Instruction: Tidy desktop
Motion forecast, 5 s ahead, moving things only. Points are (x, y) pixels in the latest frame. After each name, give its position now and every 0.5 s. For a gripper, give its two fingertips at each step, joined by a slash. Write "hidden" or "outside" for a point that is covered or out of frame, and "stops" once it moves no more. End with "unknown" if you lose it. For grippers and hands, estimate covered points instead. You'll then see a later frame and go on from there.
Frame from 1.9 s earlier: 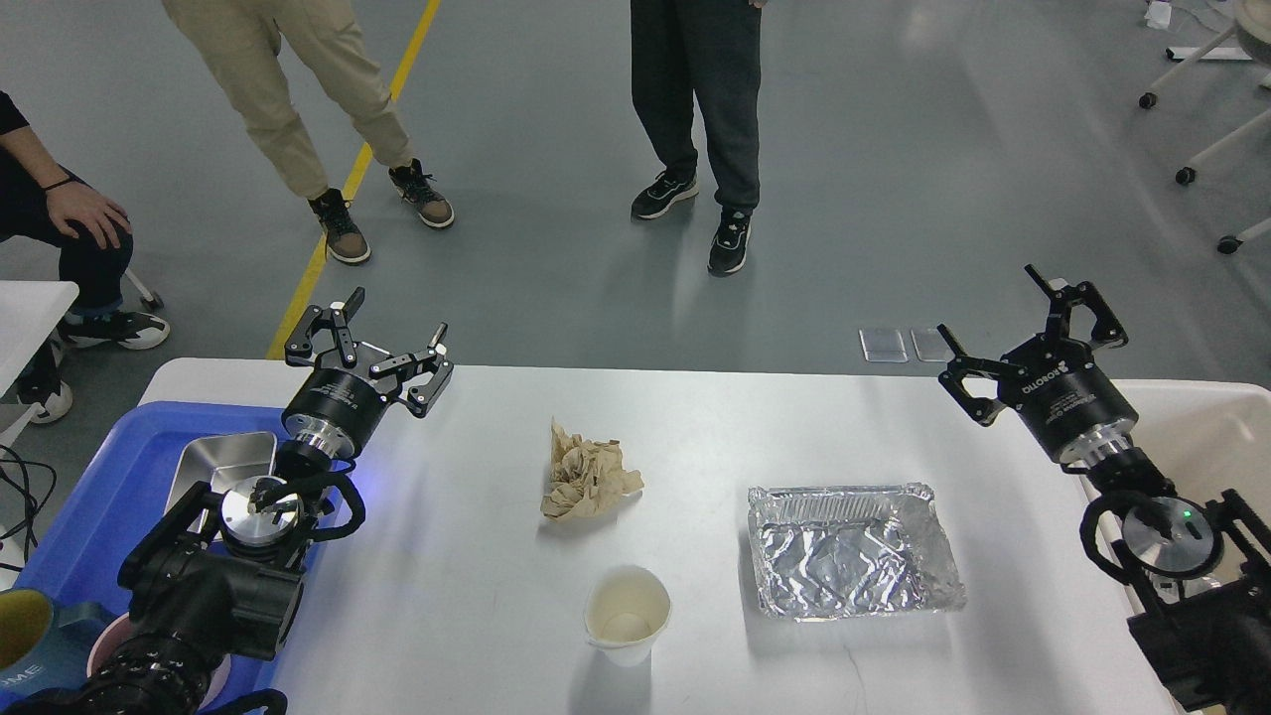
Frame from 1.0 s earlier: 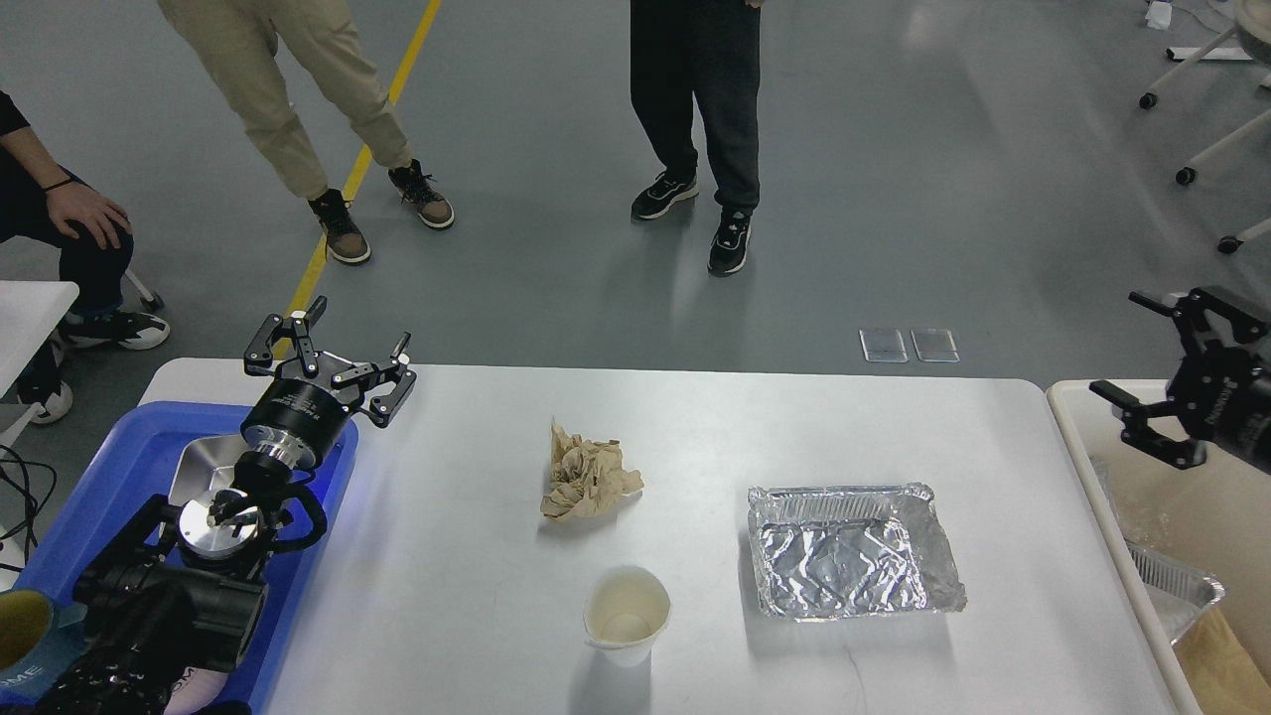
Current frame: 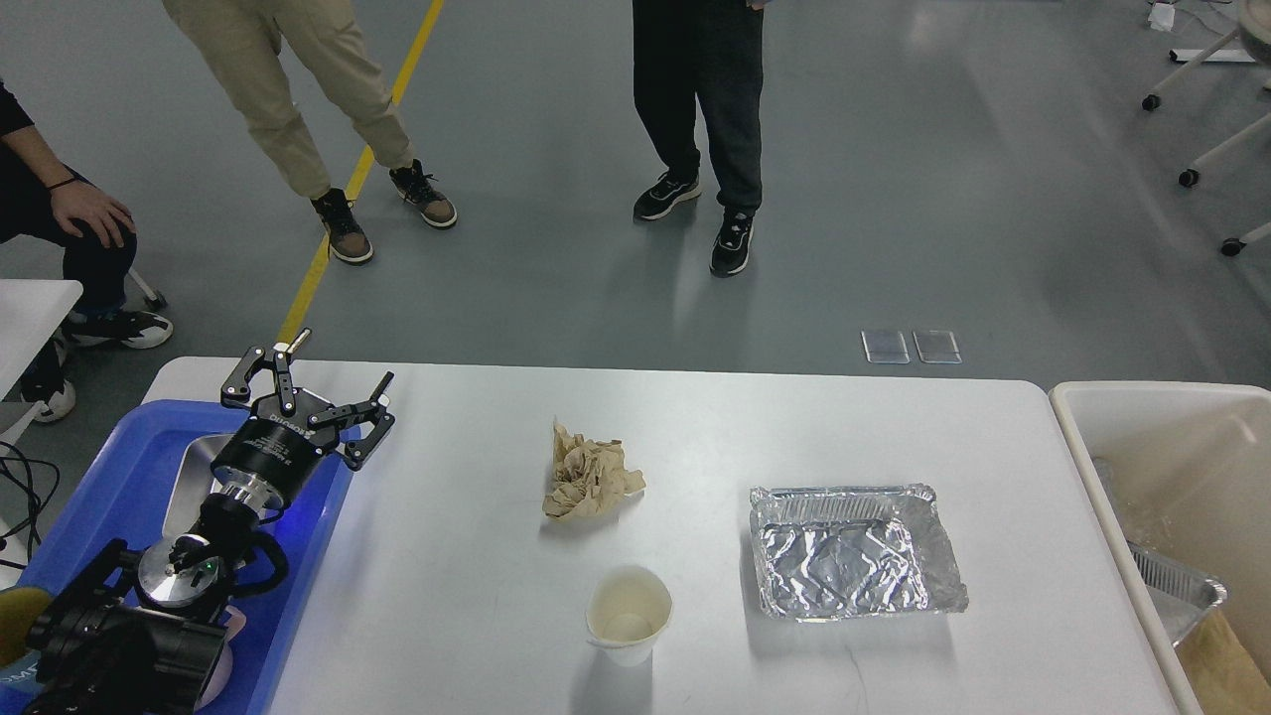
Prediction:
robot's left gripper: (320, 333)/(392, 373) (338, 341)/(407, 385) (330, 342)/(398, 387) (350, 354)/(414, 402) (343, 368)/(408, 416) (336, 369)/(401, 415) (328, 378)/(394, 421) (309, 375)/(377, 415) (297, 371)/(369, 407) (284, 367)/(358, 402) (289, 354)/(363, 391)
robot's right gripper: outside outside (1183, 347)/(1262, 359) (1119, 332)/(1177, 361) (1126, 346)/(1178, 392) (1222, 168)/(1181, 254) (1109, 179)/(1036, 248) (1082, 168)/(986, 217) (1082, 183)/(987, 228) (1151, 190)/(1058, 248) outside

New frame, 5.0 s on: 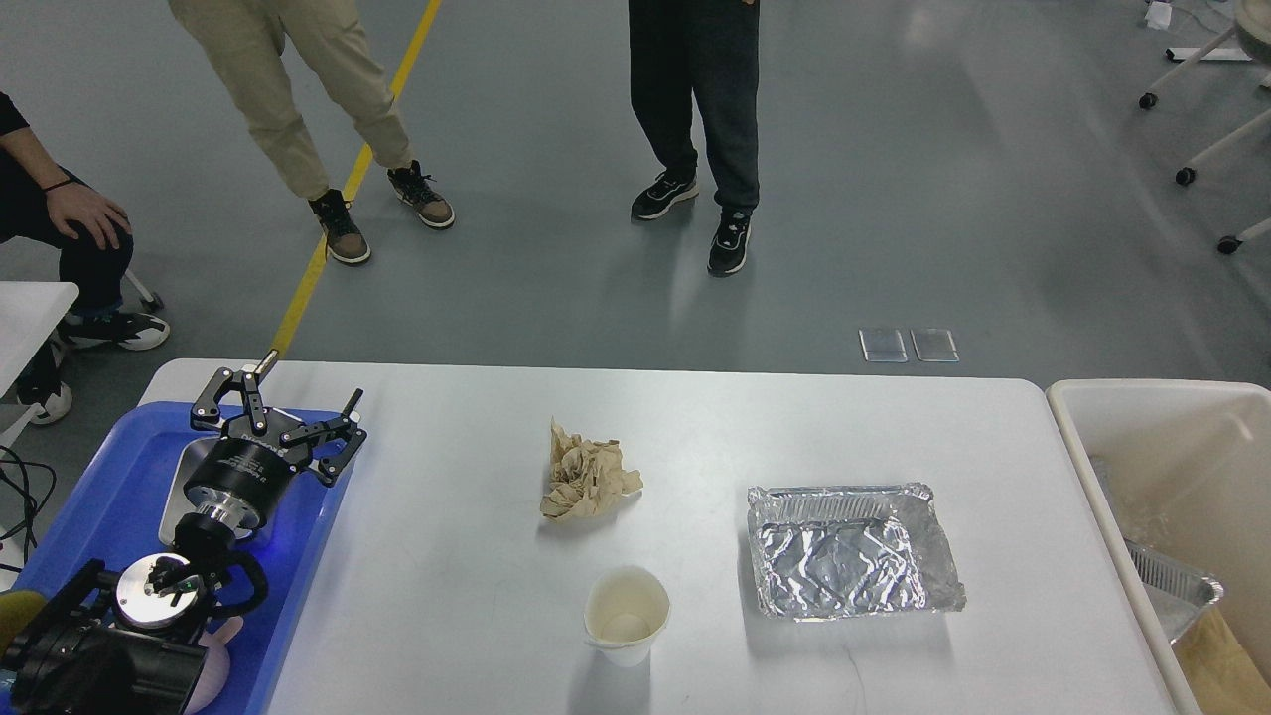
robot's left gripper: (287, 354)/(362, 390) (295, 354)/(368, 392) (304, 358)/(377, 397) (304, 371)/(376, 410) (298, 391)/(369, 429) (268, 407)/(341, 446) (265, 376)/(342, 412) (280, 323)/(360, 353) stops
robot's right gripper: outside (1258, 247)/outside (1182, 410)/(1269, 431) (1021, 522)/(1095, 537) (970, 540)/(1041, 554) (939, 535)/(1009, 544) (920, 510)/(988, 517) (914, 497)/(982, 505) (908, 531)/(976, 536) (887, 552)/(954, 557) (894, 549)/(944, 552)

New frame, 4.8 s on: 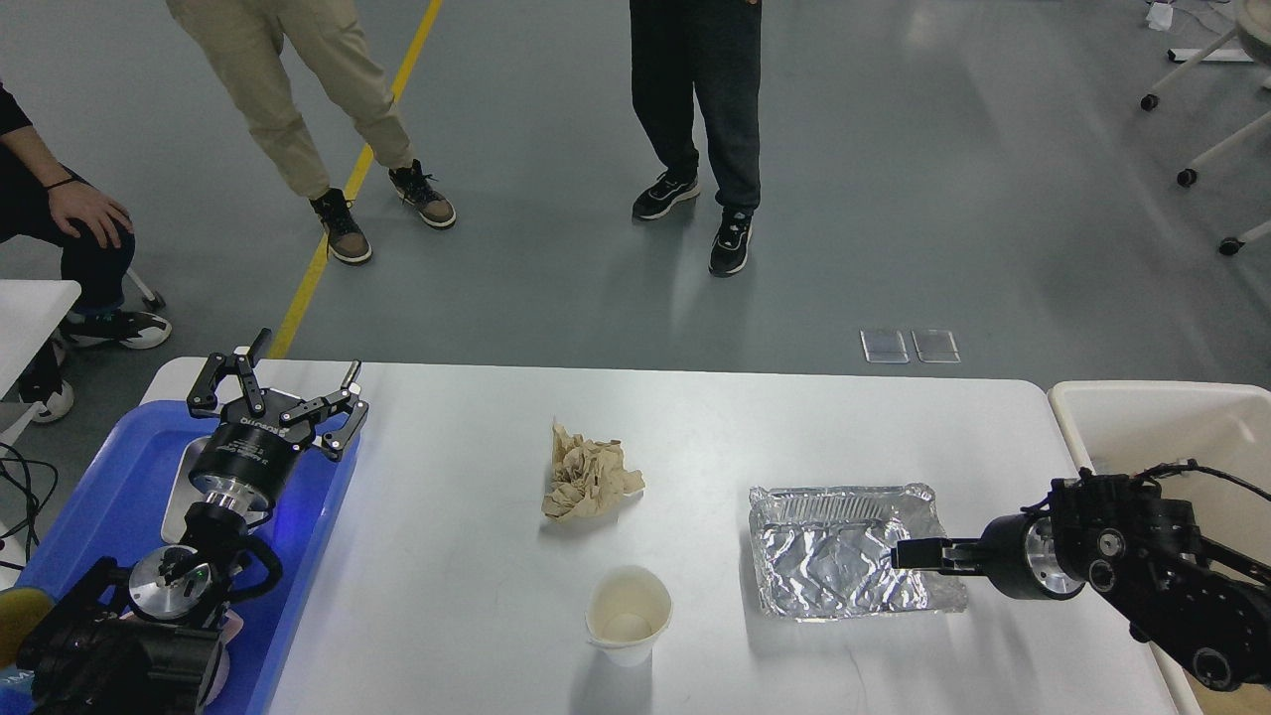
aluminium foil tray: (852, 552) (852, 552) (847, 536) (854, 497) (842, 448) (804, 411) (729, 417) (744, 414) (765, 409) stops
robot's left gripper: (281, 331)/(361, 361) (278, 335)/(358, 364) (270, 343)/(350, 372) (268, 343)/(349, 372) (269, 340)/(349, 370) (261, 342)/(341, 372) (241, 332)/(323, 364) (169, 306)/(263, 325) (181, 313)/(272, 339) (140, 310)/(235, 332) (91, 279)/(194, 302)
robot's right gripper: (889, 553)/(955, 558) (907, 553)/(924, 554) (916, 558)/(916, 558) (918, 525)/(918, 525) (954, 433)/(954, 433) (865, 416)/(865, 416) (805, 419)/(805, 419) (808, 421)/(808, 421) (846, 415)/(846, 415) stops

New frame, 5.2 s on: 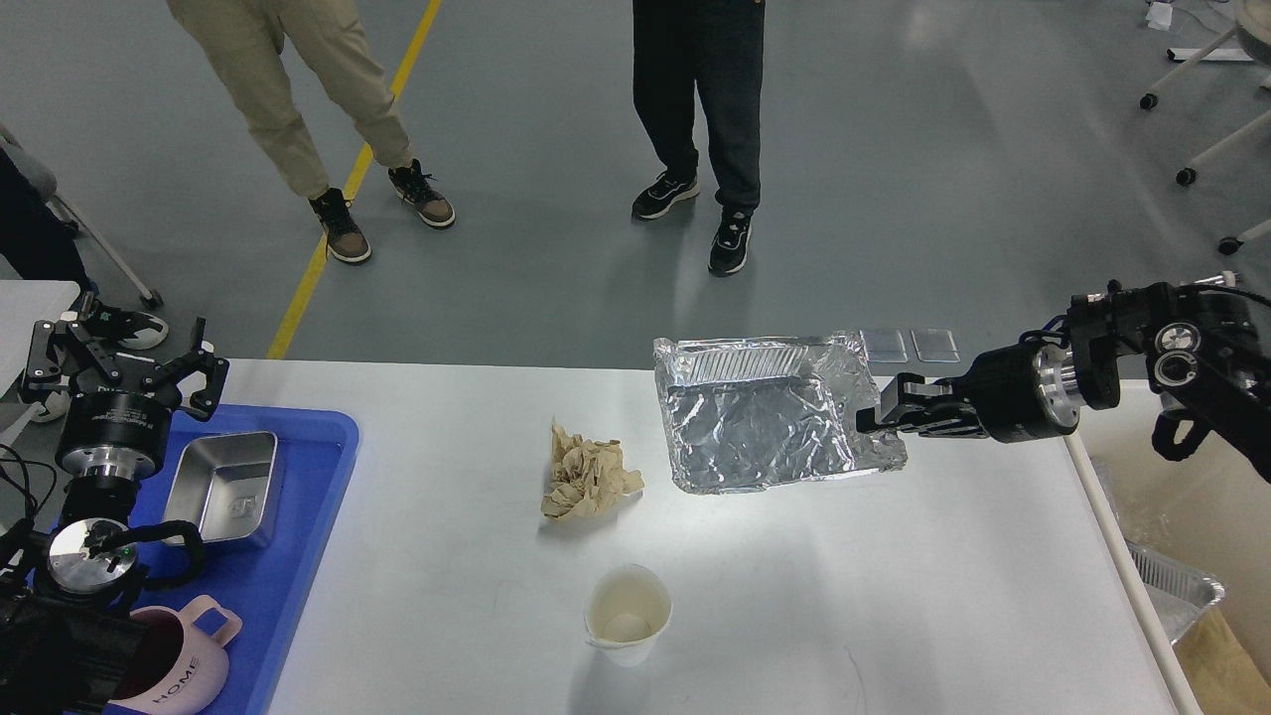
aluminium foil tray: (773, 411) (778, 388) (777, 350) (786, 331) (798, 318) (797, 316) (800, 318) (802, 324) (810, 326) (814, 330) (814, 343)
robot's left gripper: (99, 292)/(199, 317) (158, 215)/(203, 286) (17, 246)/outside outside outside (132, 268)/(49, 310) (317, 385)/(234, 411) (441, 429)/(364, 451) (511, 475)/(433, 494) (616, 543)/(535, 546) (627, 594)/(545, 587)
robot's right gripper: (850, 416)/(850, 416) (853, 395)/(853, 395) (852, 364)/(852, 364) (863, 340)/(863, 340) (873, 339)/(873, 339) (871, 339)/(871, 339) (873, 339)/(873, 339) (874, 347)/(874, 347) (882, 349)/(882, 349) (886, 354)/(886, 354) (887, 363)/(887, 363)

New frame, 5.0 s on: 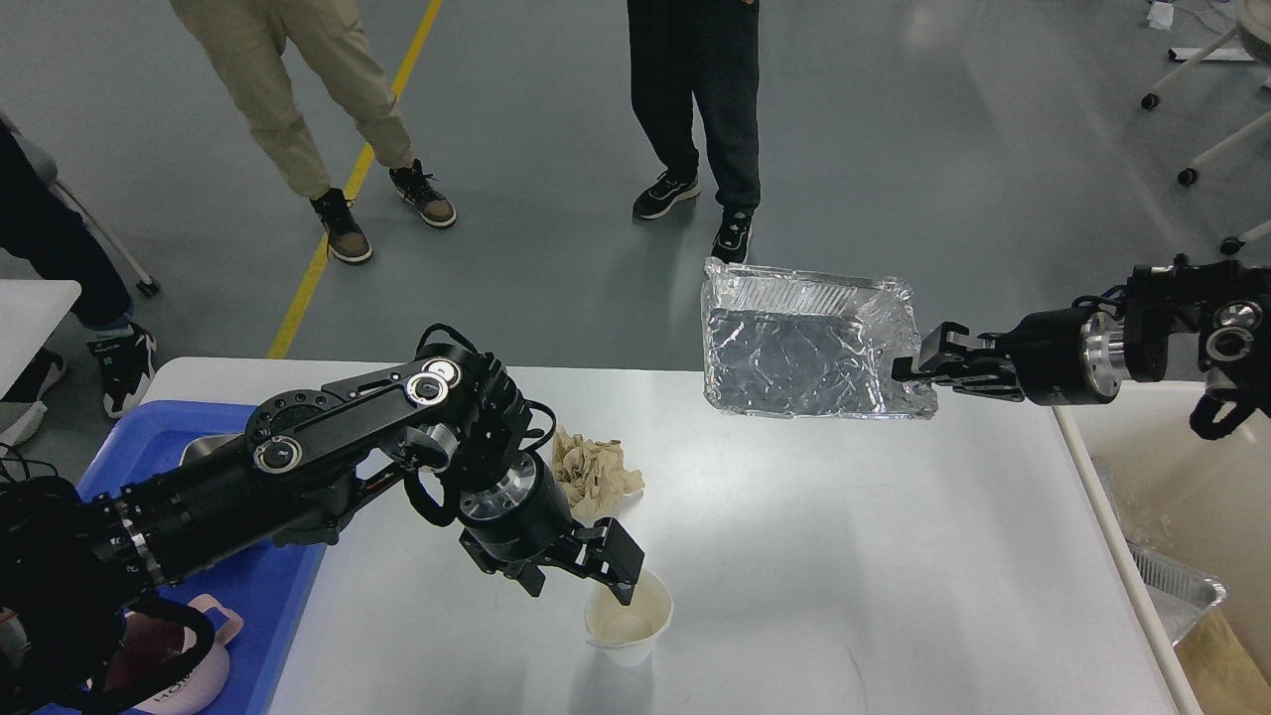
aluminium foil tray: (814, 344) (806, 351) (806, 358) (808, 361) (811, 367) (821, 387) (805, 466) (761, 479) (716, 475) (681, 477) (681, 484)
white paper cup: (628, 614) (628, 614) (628, 614) (619, 611) (594, 603) (491, 551) (449, 408) (530, 369) (613, 394) (680, 421) (716, 433)
robot's left gripper: (626, 593)/(544, 586) (606, 600)/(527, 592) (615, 612)/(555, 607) (576, 617)/(576, 617) (570, 605)/(570, 605) (470, 565)/(470, 565) (412, 426)/(412, 426) (512, 393)/(512, 393) (623, 422)/(623, 422) (641, 441)/(641, 441) (680, 452)/(680, 452)
robot's right gripper: (886, 363)/(886, 363) (880, 372)/(880, 372) (879, 381)/(879, 381) (879, 383)/(879, 383) (883, 390)/(883, 390) (893, 414)/(893, 414) (880, 485)/(880, 485) (830, 492)/(830, 492) (795, 473)/(795, 473) (756, 477)/(756, 477) (755, 481)/(755, 481)

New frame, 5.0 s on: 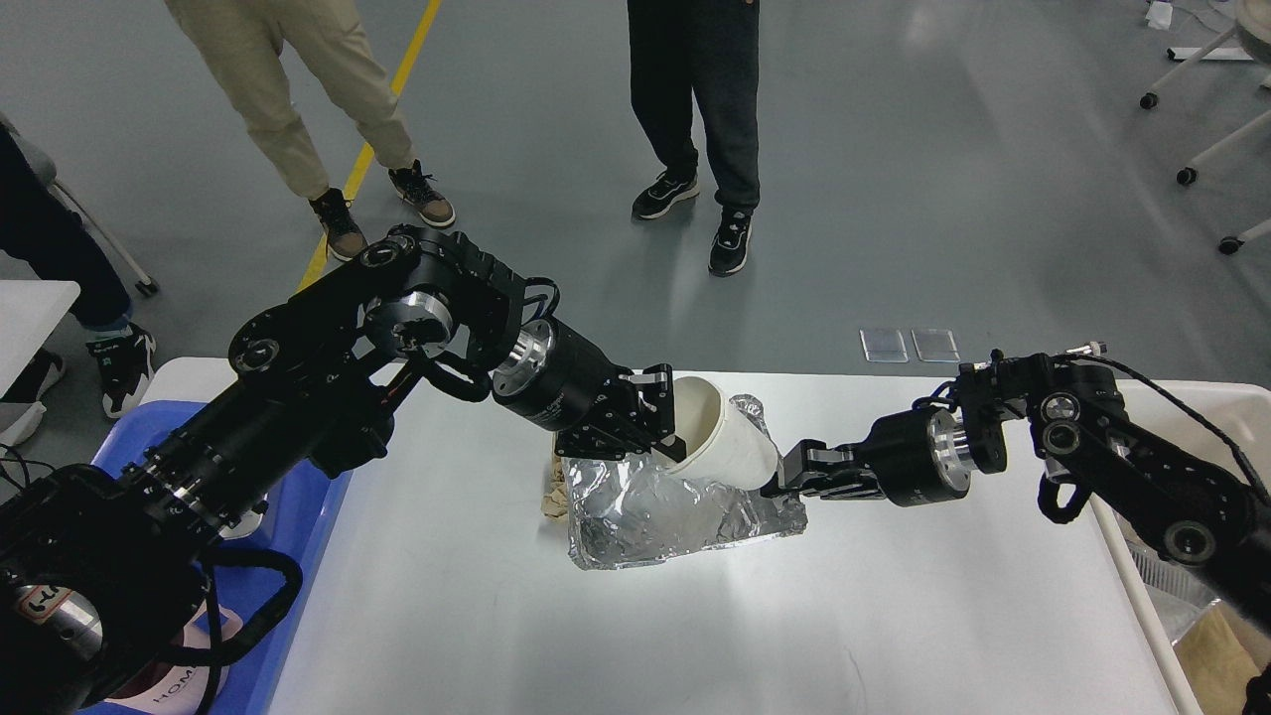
aluminium foil tray: (681, 485) (683, 485) (683, 485) (684, 485) (687, 483) (692, 478) (705, 475) (725, 467) (739, 458) (743, 447) (753, 419)
white paper cup: (717, 433) (715, 410) (709, 417) (709, 423) (714, 449) (703, 464) (713, 465) (731, 457) (747, 448) (749, 437) (758, 414)
robot's left gripper: (680, 452)/(680, 452) (681, 424)/(681, 424) (679, 434)/(674, 437) (687, 424)/(663, 435) (683, 385)/(620, 414) (603, 296)/(547, 338) (482, 229)/(432, 294) (377, 251)/(340, 327) (322, 168)/(310, 256) (254, 124)/(269, 210) (190, 182)/(218, 257)
robot's right gripper: (755, 481)/(755, 481) (756, 482)/(756, 482) (755, 481)/(755, 481) (758, 482)/(758, 482) (766, 480)/(766, 480) (770, 478)/(770, 478) (780, 475)/(780, 475) (802, 469)/(802, 469) (817, 462)/(817, 462) (820, 446)/(820, 446) (826, 427)/(826, 427)

